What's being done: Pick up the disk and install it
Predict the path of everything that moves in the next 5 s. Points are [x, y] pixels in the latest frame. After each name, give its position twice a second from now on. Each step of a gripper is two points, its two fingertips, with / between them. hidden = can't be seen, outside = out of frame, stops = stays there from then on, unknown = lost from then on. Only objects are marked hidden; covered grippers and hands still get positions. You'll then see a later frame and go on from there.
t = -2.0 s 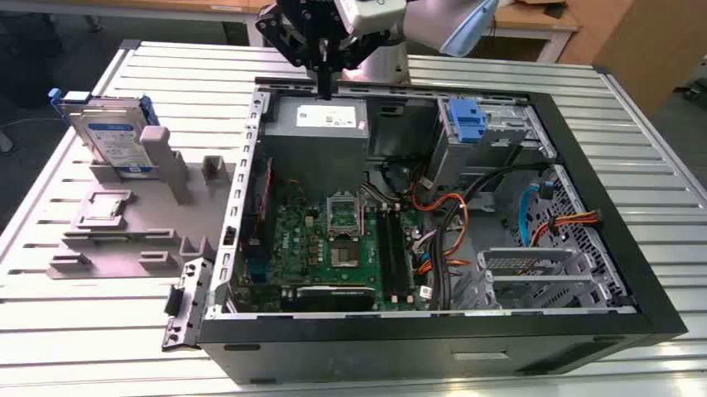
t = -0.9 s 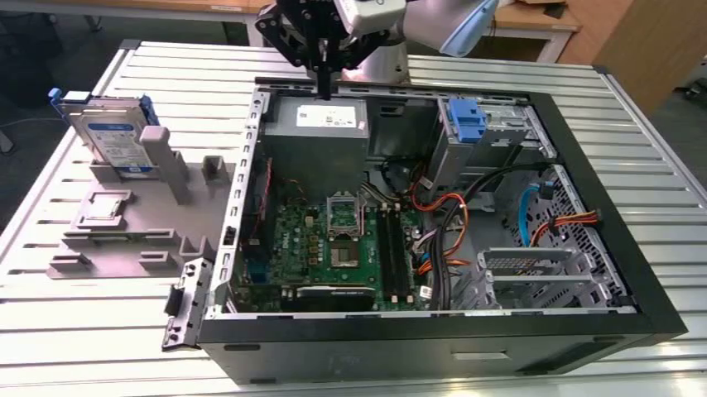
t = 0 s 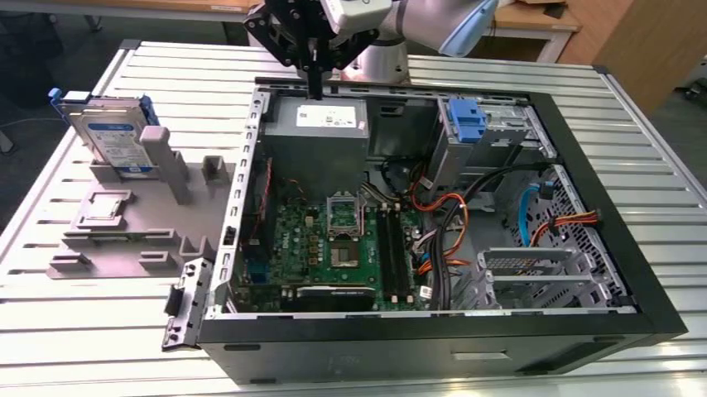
gripper: [318, 95]/[318, 95] [318, 95]/[317, 95] [310, 95]/[310, 95] [307, 95]/[307, 95] [304, 95]/[304, 95] [299, 95]/[298, 95] [292, 95]/[292, 95] [288, 95]/[288, 95] [286, 95]/[285, 95] stops

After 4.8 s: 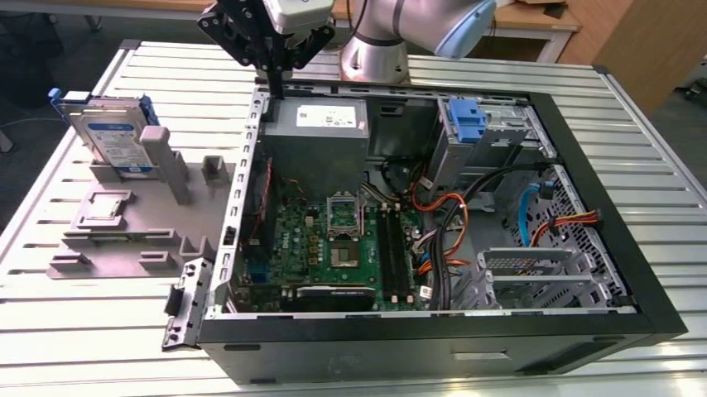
gripper: [282, 95]/[282, 95] [279, 95]/[279, 95] [277, 95]/[276, 95] [274, 96]/[274, 96] [272, 96]/[272, 96] [270, 96]/[270, 96] [267, 96]/[267, 96] [265, 96]/[265, 96] [263, 96]/[263, 96] stops

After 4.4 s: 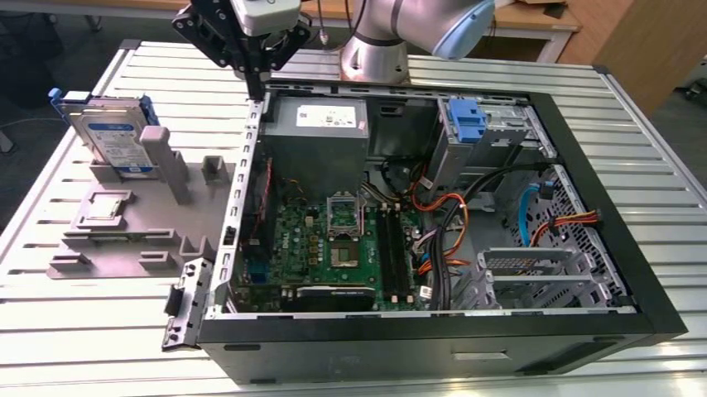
gripper: [262, 96]/[261, 96] [260, 96]/[260, 96] [258, 97]/[258, 97] [256, 97]/[256, 97] [254, 97]/[254, 97] [252, 97]/[252, 97] [250, 97]/[250, 97] [248, 97]/[248, 97] stops

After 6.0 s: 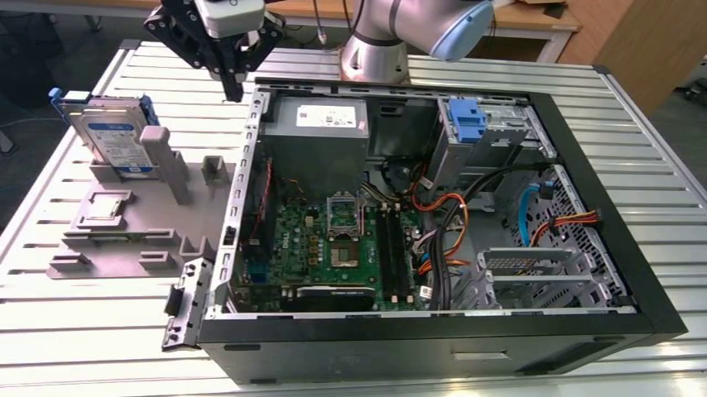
gripper: [239, 98]/[239, 98] [237, 98]/[237, 98] [235, 98]/[235, 98] [233, 98]/[233, 98] [232, 98]/[232, 98] [230, 98]/[230, 98] [227, 98]/[227, 98] [225, 98]/[224, 98] [221, 98]/[221, 98] stops

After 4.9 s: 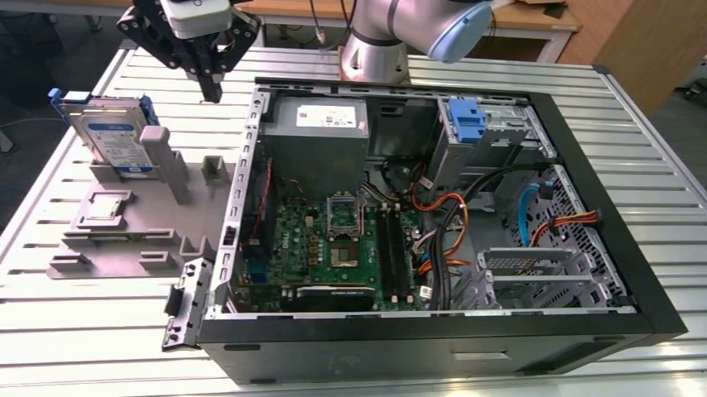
gripper: [218, 98]/[217, 98] [217, 98]/[217, 98] [215, 98]/[215, 98] [214, 98]/[213, 98] [212, 98]/[212, 98] [211, 98]/[211, 98] [207, 98]/[207, 98] [206, 98]/[206, 98] stops

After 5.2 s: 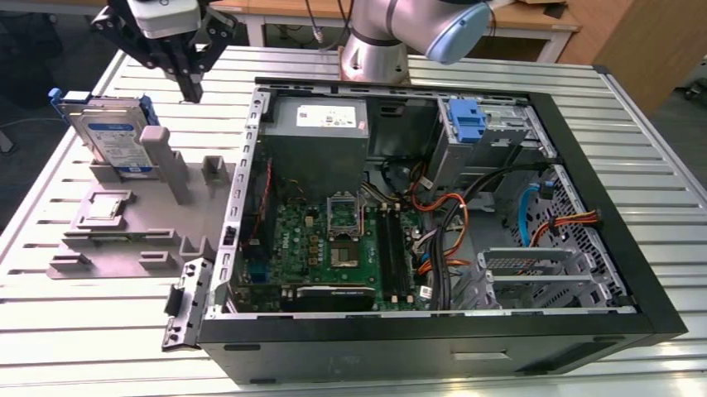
gripper: [198, 98]/[198, 98] [193, 97]/[193, 97] [189, 96]/[188, 96] [182, 96]/[182, 96] [180, 96]/[180, 96] [180, 96]/[180, 96] [180, 96]/[180, 96] [180, 96]/[180, 96] [179, 96]/[179, 96] [171, 94]/[171, 94] [165, 92]/[165, 92]

